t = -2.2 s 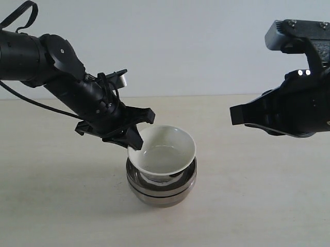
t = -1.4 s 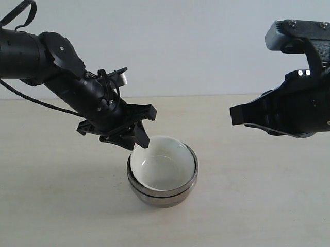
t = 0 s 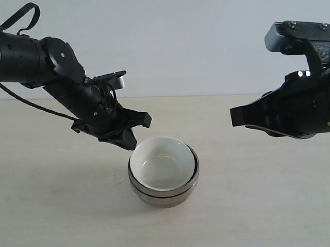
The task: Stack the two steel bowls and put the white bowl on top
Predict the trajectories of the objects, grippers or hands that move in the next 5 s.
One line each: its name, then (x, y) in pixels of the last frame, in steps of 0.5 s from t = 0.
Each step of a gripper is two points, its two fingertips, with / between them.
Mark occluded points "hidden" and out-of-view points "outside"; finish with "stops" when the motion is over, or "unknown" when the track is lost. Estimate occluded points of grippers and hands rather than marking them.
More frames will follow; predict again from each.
robot's left gripper: (134, 147)/(136, 147) (134, 150)/(136, 150) (135, 148)/(136, 148) (141, 147)/(143, 147) (147, 156)/(148, 156) (148, 143)/(149, 143) (148, 147)/(150, 147) (148, 142)/(149, 142) (139, 123)/(141, 123) (103, 108)/(104, 108) (89, 105)/(91, 105)
robot's right gripper: (245, 120)/(245, 120) (245, 120)/(245, 120) (245, 120)/(245, 120) (245, 120)/(245, 120) (245, 120)/(245, 120) (245, 120)/(245, 120) (245, 120)/(245, 120) (244, 125)/(244, 125) (222, 147)/(222, 147) (204, 163)/(204, 163) (194, 172)/(194, 172)

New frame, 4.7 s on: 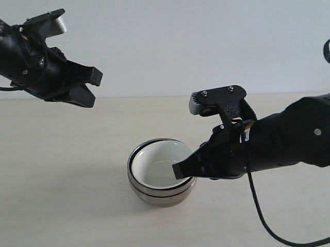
robot's left gripper: (91, 103)/(93, 103) (89, 105)/(91, 105) (89, 105)/(91, 105) (89, 106)/(91, 106) (88, 107)/(90, 107) (87, 109)/(89, 109) (56, 87)/(58, 87) outside outside outside outside
robot's right gripper: (195, 166)/(195, 166) (194, 171)/(194, 171) (192, 165)/(192, 165) (191, 161)/(191, 161) (191, 172)/(191, 172) (190, 156)/(190, 156) (201, 136)/(201, 136) (260, 136)/(260, 136) (268, 181)/(268, 181) stops

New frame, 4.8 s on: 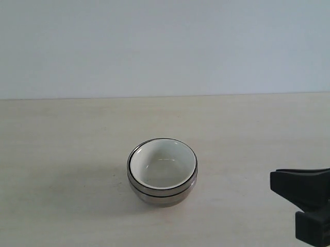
robot's right gripper: (268, 181)/(268, 181) (268, 181)/(268, 181) (268, 181)/(268, 181) (268, 181)/(268, 181) (268, 181)/(268, 181) (268, 181)/(268, 181) (268, 181)/(268, 181) outside outside outside outside

